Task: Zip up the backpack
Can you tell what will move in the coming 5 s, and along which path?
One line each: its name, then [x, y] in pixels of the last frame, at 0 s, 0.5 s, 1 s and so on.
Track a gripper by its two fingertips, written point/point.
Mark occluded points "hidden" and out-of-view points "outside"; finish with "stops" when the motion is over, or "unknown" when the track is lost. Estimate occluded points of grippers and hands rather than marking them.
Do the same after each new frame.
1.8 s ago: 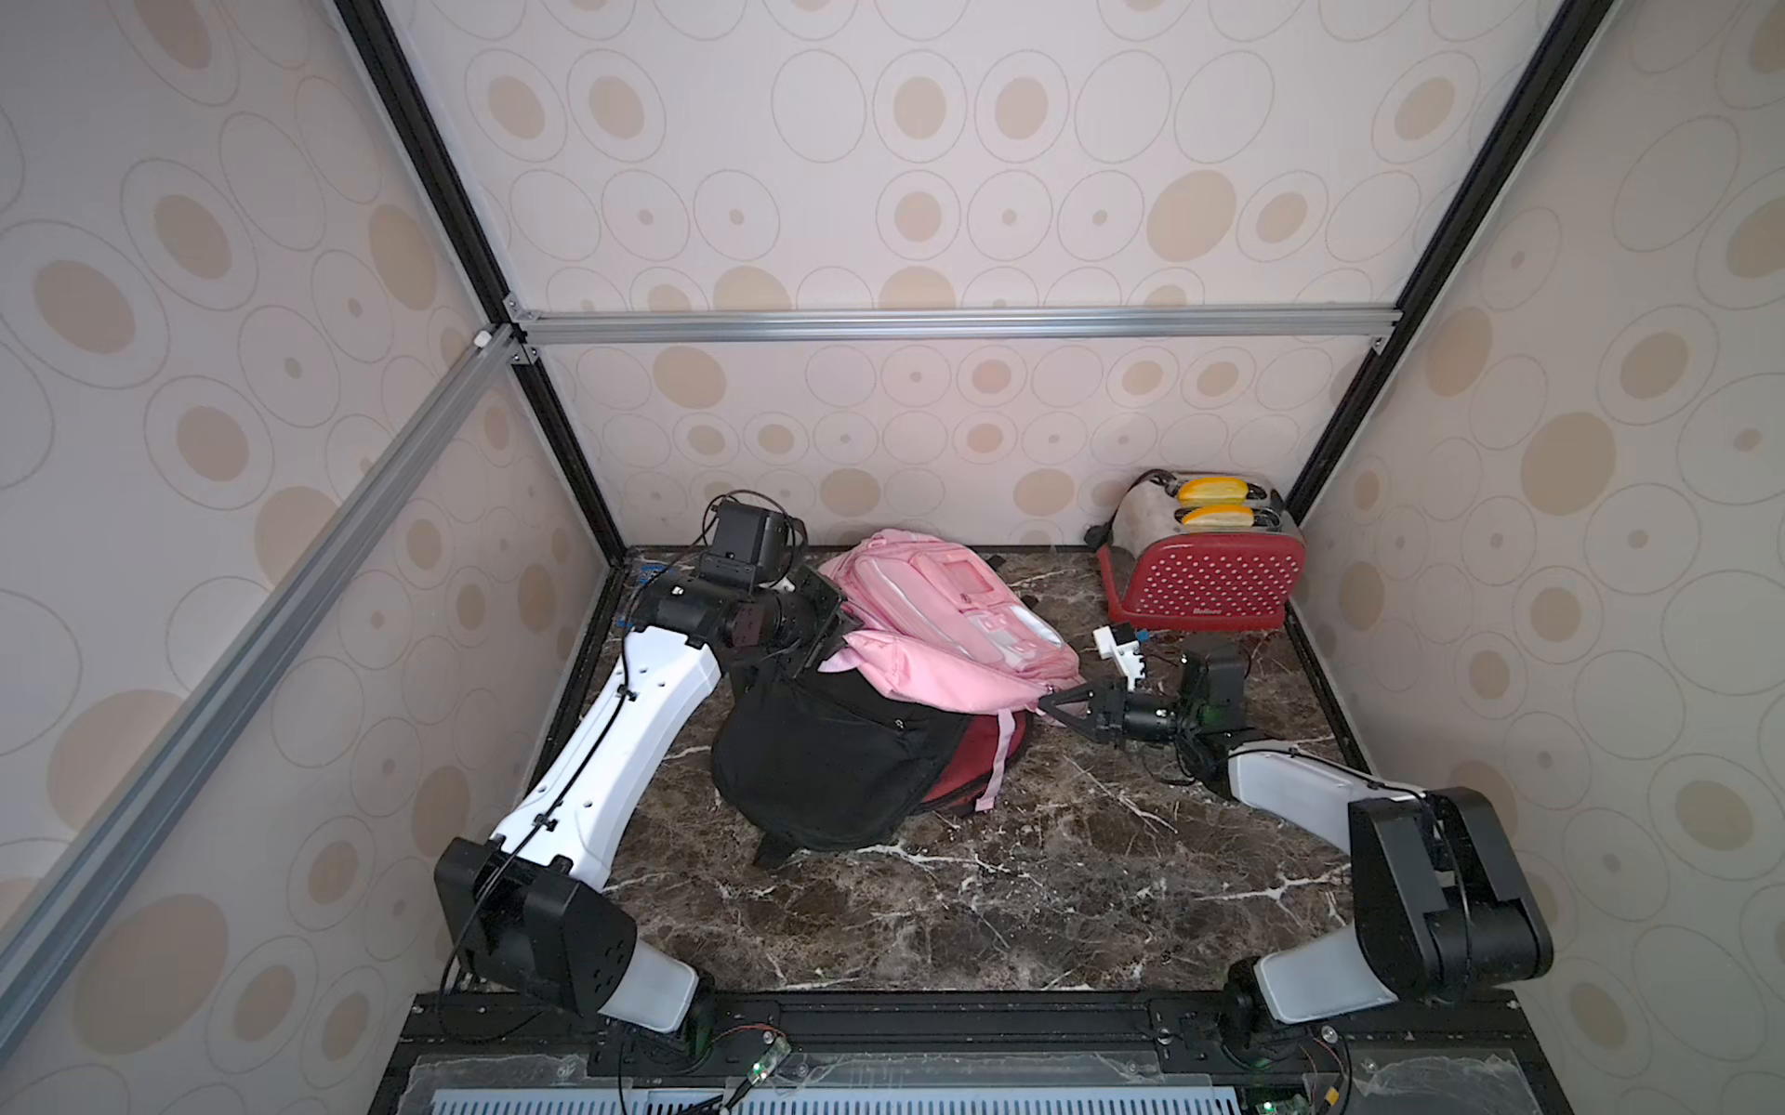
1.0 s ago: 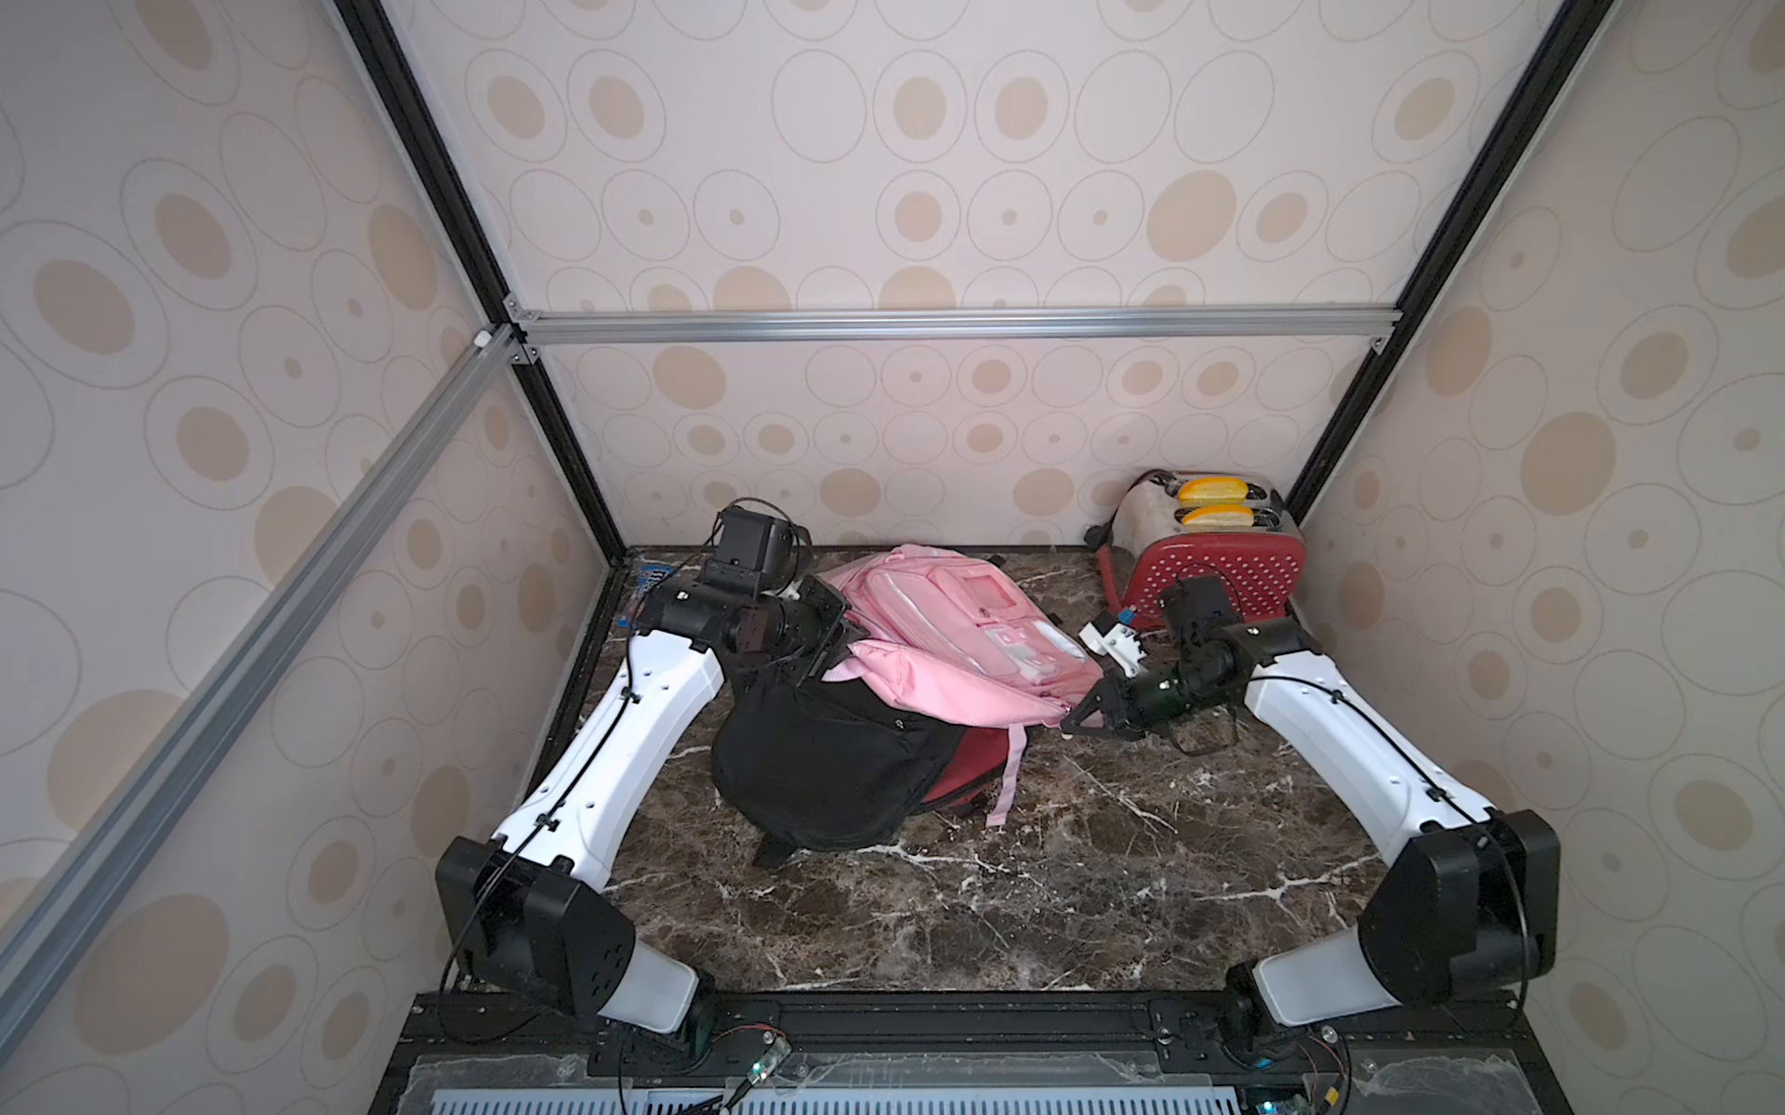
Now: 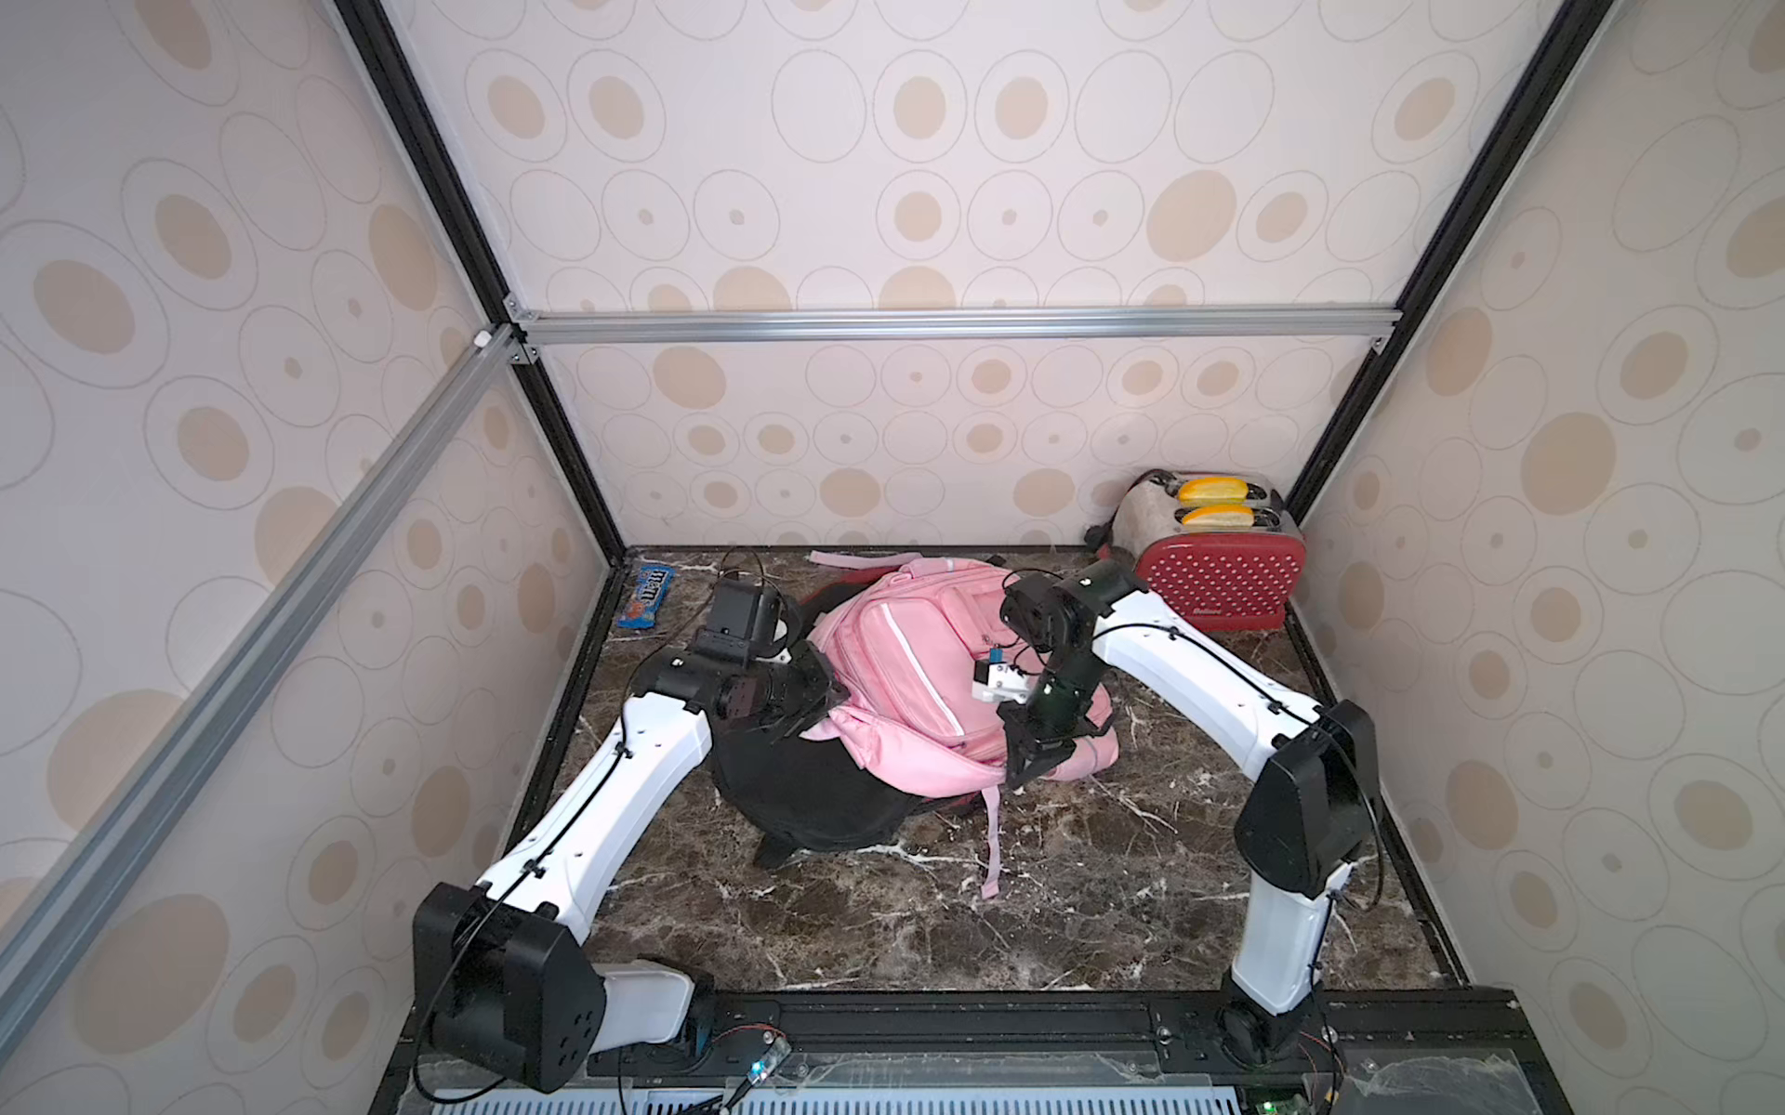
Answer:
pink backpack: [954, 677] [954, 680] [951, 680] [956, 680] [960, 685] [964, 691] [970, 697] [975, 698] [980, 703] [981, 719] [978, 736]
right gripper: [1007, 783]/[1012, 786] [975, 775]/[981, 778] [945, 765]/[950, 767] [917, 743]/[920, 748] [921, 750]/[924, 755] [932, 763]/[935, 767] [946, 782]/[952, 785] [953, 794]/[958, 796] [941, 794]/[946, 797] [908, 789]/[914, 792] [874, 784]/[879, 787]

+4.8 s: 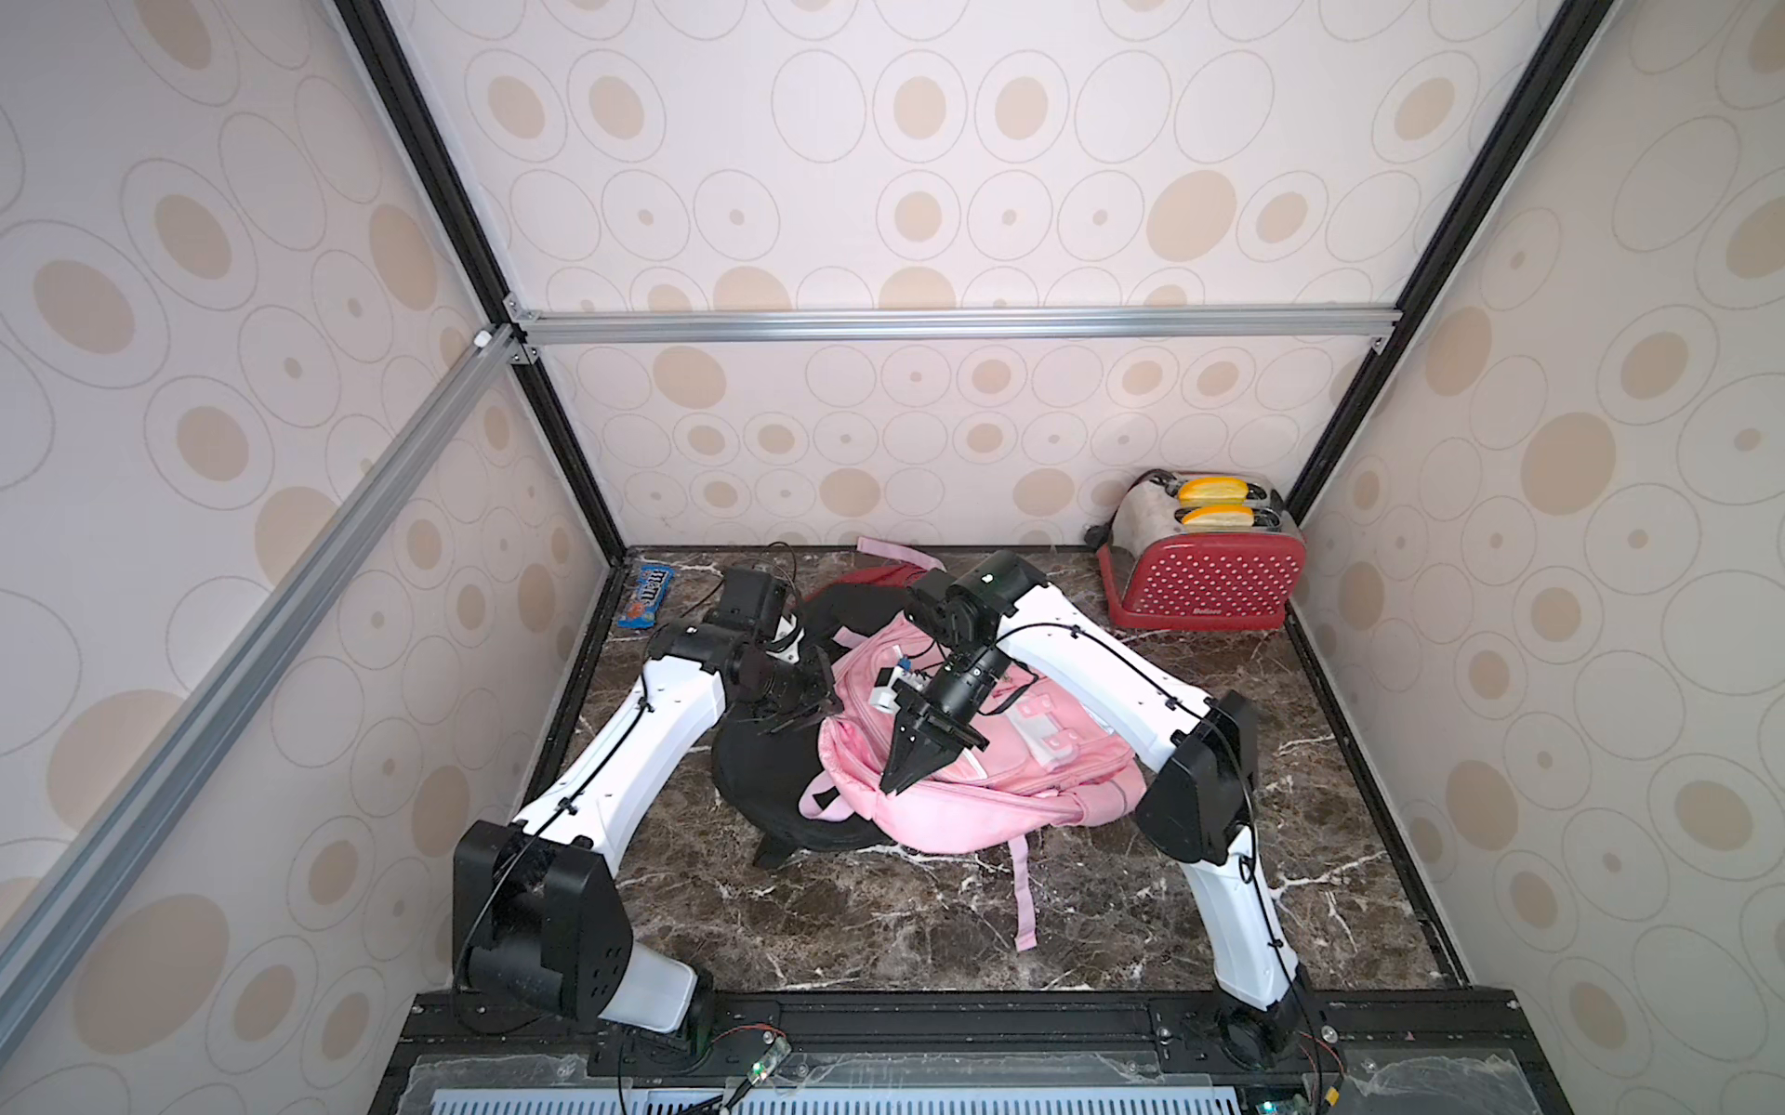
pink backpack: [979, 736] [976, 737] [972, 737] [965, 730] [959, 714] [955, 705] stops
left gripper: [837, 700]/[823, 714] [837, 698]/[823, 711] [836, 694]/[823, 705] [831, 677]/[819, 690] [803, 676]/[789, 696] [812, 682]/[795, 714] [840, 683]/[819, 719] [858, 674]/[832, 715] [860, 681]/[832, 723] [855, 693]/[828, 735] [845, 703]/[820, 745]
right gripper: [884, 789]/[890, 792] [855, 773]/[859, 778] [826, 754]/[828, 759] [809, 725]/[812, 731] [816, 676]/[819, 682] [821, 641]/[823, 647] [815, 625]/[816, 631] [812, 619]/[812, 625] [813, 617]/[813, 623] [812, 605]/[812, 610] [819, 582]/[819, 587]

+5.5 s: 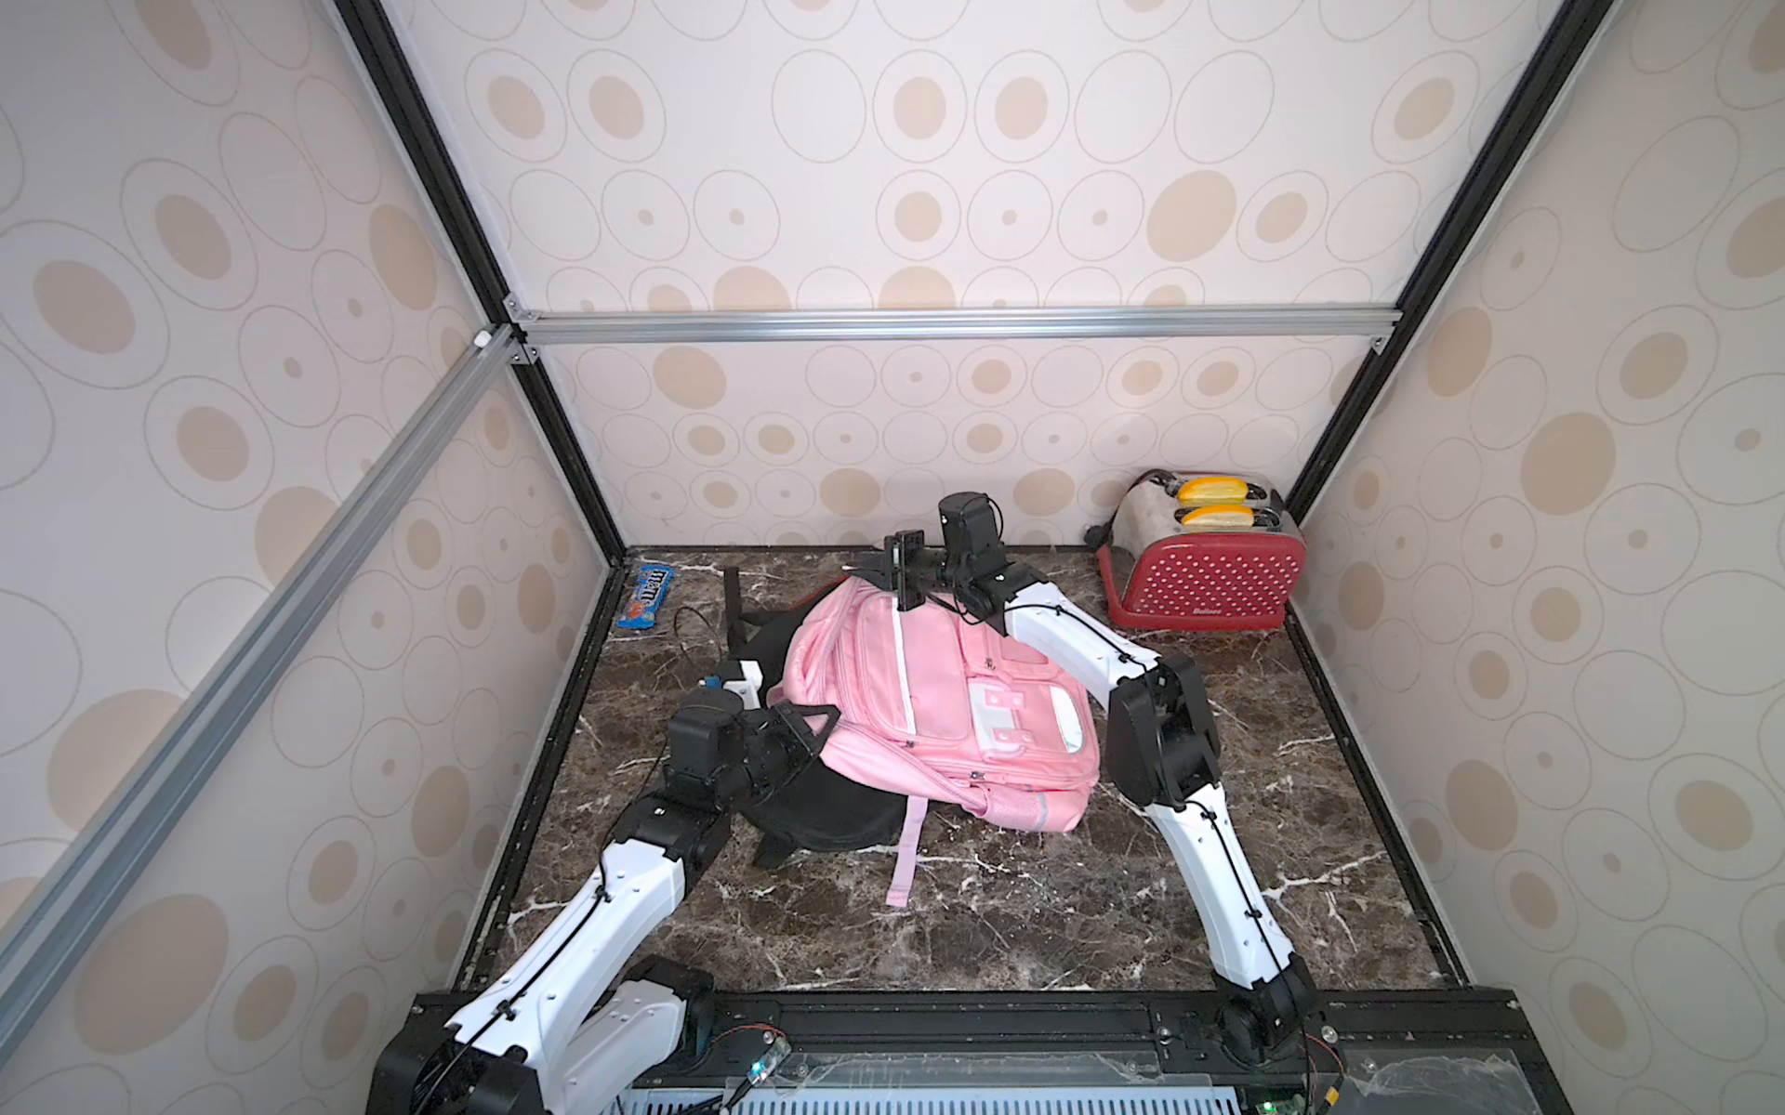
pink backpack: [940, 702] [954, 690] [983, 690] [975, 707] [962, 716] [965, 716] [970, 714] [969, 708] [965, 700] [953, 680] [943, 678]
left gripper: [839, 711]/[814, 753] [827, 693]/[806, 728] [805, 657]/[797, 684] [817, 641]/[812, 667] [840, 642]/[833, 670] [851, 649]/[843, 677] [843, 655]/[838, 682] [838, 653]/[835, 678] [834, 645]/[831, 670] [822, 636]/[819, 661] [811, 629]/[808, 656]
right gripper: [845, 566]/[845, 571] [896, 548]/[896, 554] [943, 547]/[943, 553] [903, 566]/[903, 572] [867, 577]/[867, 583] [867, 577]/[867, 583] [871, 575]/[871, 581] [896, 566]/[896, 572] [911, 553]/[911, 559] [894, 532]/[894, 537] [905, 497]/[907, 543]

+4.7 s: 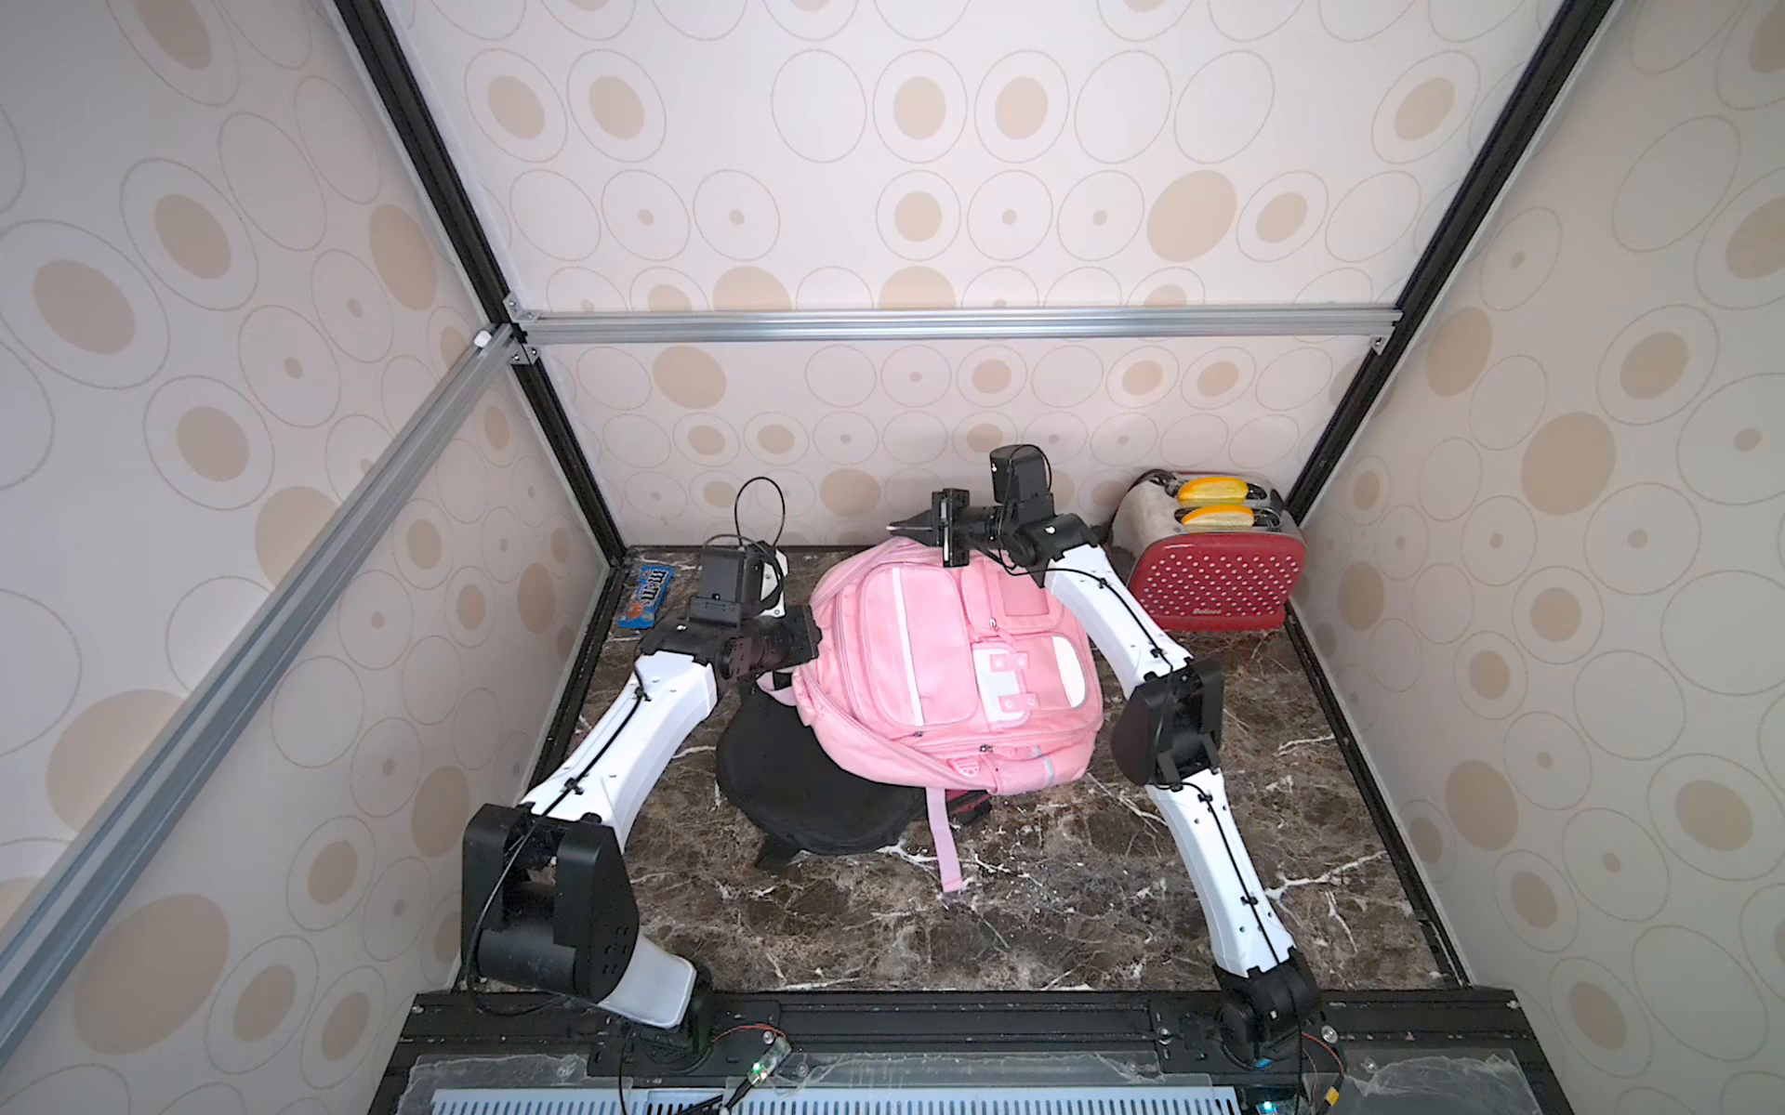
left gripper: [817, 633]/[814, 658] [806, 627]/[803, 655] [781, 664]/[779, 691] [756, 702]/[755, 728] [731, 739]/[731, 764] [735, 731]/[735, 756] stops
right gripper: [887, 524]/[887, 530] [918, 479]/[920, 552] [999, 563]/[1001, 621] [1081, 647]/[1082, 689] [1163, 730]/[1163, 758] stops

